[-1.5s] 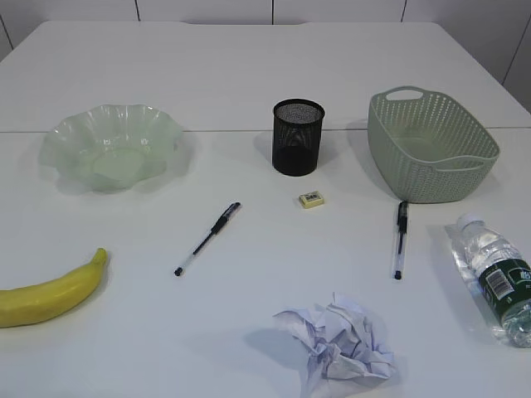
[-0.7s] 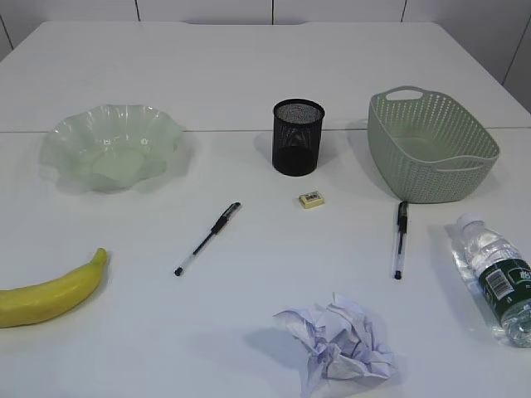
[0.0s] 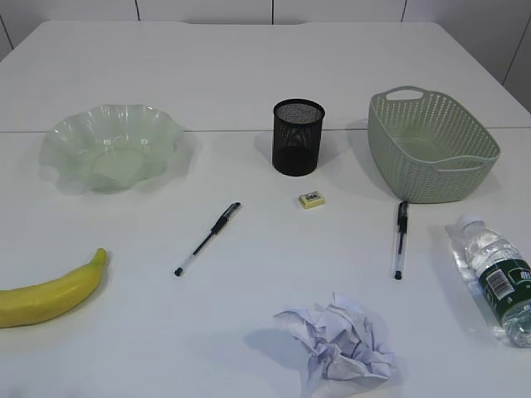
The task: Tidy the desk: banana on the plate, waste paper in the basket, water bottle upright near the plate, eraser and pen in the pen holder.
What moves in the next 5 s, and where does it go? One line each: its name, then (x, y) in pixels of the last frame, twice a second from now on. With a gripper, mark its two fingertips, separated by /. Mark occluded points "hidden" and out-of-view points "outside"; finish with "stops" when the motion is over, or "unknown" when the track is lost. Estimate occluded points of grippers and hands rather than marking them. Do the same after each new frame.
yellow banana: (46, 298) (46, 298) (46, 298) (46, 298) (46, 298) (46, 298) (46, 298) (46, 298) (46, 298) (46, 298) (56, 212)
robot's left gripper: outside outside outside outside (4, 228)/(9, 259) (28, 246)/(22, 282) (35, 276)/(28, 316) (21, 282)/(16, 319) (32, 297)/(29, 331) (35, 306)/(34, 325) (49, 230)/(52, 247)

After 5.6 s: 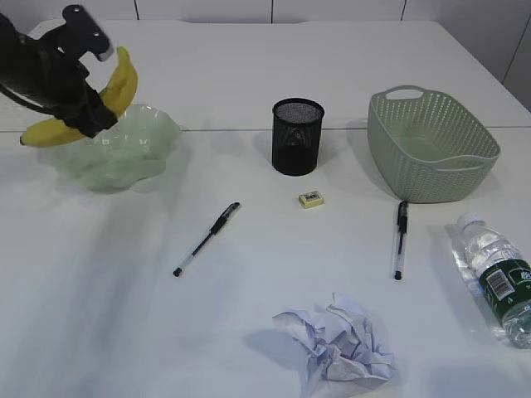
yellow banana: (87, 113) (105, 133) (119, 150) stops
crumpled white paper: (339, 345) (339, 345) (339, 345) (339, 345) (339, 345) (339, 345) (339, 345) (339, 345) (337, 347) (334, 349) (327, 345)
robot's left gripper: (98, 108)/(108, 121) (125, 114)/(135, 124) (118, 109)/(136, 126) (112, 72)/(132, 90) (72, 13)/(99, 20) (44, 98)/(75, 95) outside/(8, 160) outside stops
robot's right gripper: outside outside outside outside outside outside (474, 274)/(514, 247) (362, 341)/(395, 305) (337, 324)/(367, 282) (338, 359)/(361, 310) (338, 370)/(355, 335)

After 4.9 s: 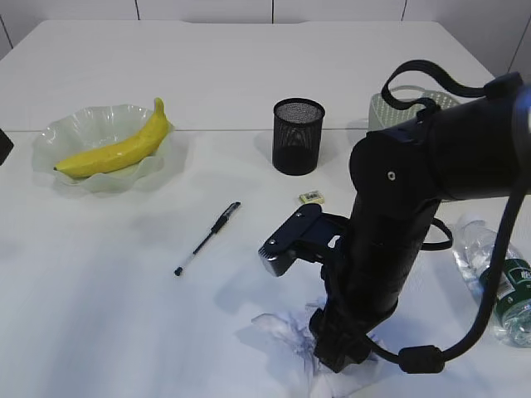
crumpled white paper: (327, 348) (328, 335) (359, 230) (432, 103) (430, 110) (421, 132) (419, 138) stops
robot's right gripper: (339, 376)/(359, 333) (344, 353)/(346, 348) (349, 269)/(351, 265) (438, 108)/(441, 106) (432, 111)/(435, 110) (421, 119)/(446, 113) (443, 101)/(475, 94) (516, 97)/outside (510, 193)/outside (488, 226)/(523, 224) (501, 226)/outside

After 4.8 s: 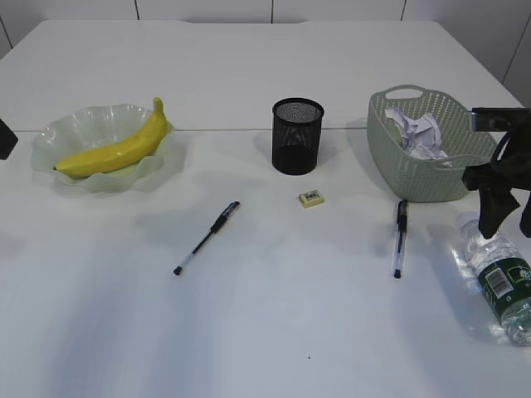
water bottle with green label: (503, 280) (503, 280) (503, 280) (505, 282) (505, 284) (503, 286) (501, 287) (505, 259) (499, 222) (464, 177) (409, 116)
robot's left gripper: outside outside outside outside outside outside outside outside outside/(1, 147) (49, 129)/(72, 129) (139, 105)/(147, 102)
robot's right gripper: (492, 235)/(527, 233) (491, 229)/(526, 228) (470, 220)/(510, 219) (467, 244)/(507, 242) (467, 248)/(505, 247) (472, 249)/(502, 248) (477, 249)/(498, 248) (486, 216)/(508, 215) (490, 188)/(512, 188) (449, 129)/(467, 131) (400, 63)/(413, 72)

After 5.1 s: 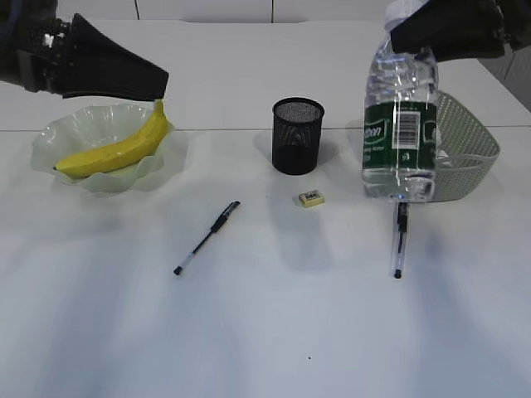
water bottle with green label: (401, 106) (380, 63) (370, 50) (347, 52) (316, 61) (294, 67) (288, 65) (286, 63) stops
robot's left gripper: (149, 93)/(156, 90) (222, 68)/(226, 75) (275, 17)/(286, 14) (289, 57)/(302, 49) (292, 56)/(303, 48) (293, 56)/(303, 45) (296, 57)/(306, 46) (301, 59)/(312, 49) (305, 41)/(313, 32) stops
robot's right gripper: (397, 51)/(409, 60) outside/(392, 1) outside outside outside outside outside outside outside outside outside

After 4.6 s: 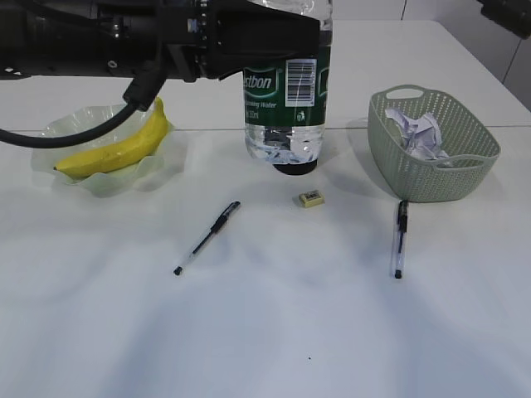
water bottle with green label: (286, 60) (286, 60) (286, 60) (285, 61) (283, 65) (280, 68) (240, 61) (178, 47) (109, 39) (96, 53) (96, 83)
robot's left gripper: (305, 41)/(313, 33) (305, 42)/(313, 34) (305, 42)/(313, 35) (305, 42)/(313, 36) (303, 54)/(312, 50) (302, 55)/(312, 52) (256, 39)/(265, 35) (197, 26)/(205, 32) (113, 15)/(123, 26) (97, 36)/(107, 49) (98, 74)/(108, 85)
robot's right gripper: outside outside outside outside outside (353, 23)/(374, 24) (445, 75)/(478, 69) (455, 81)/(489, 74) stops

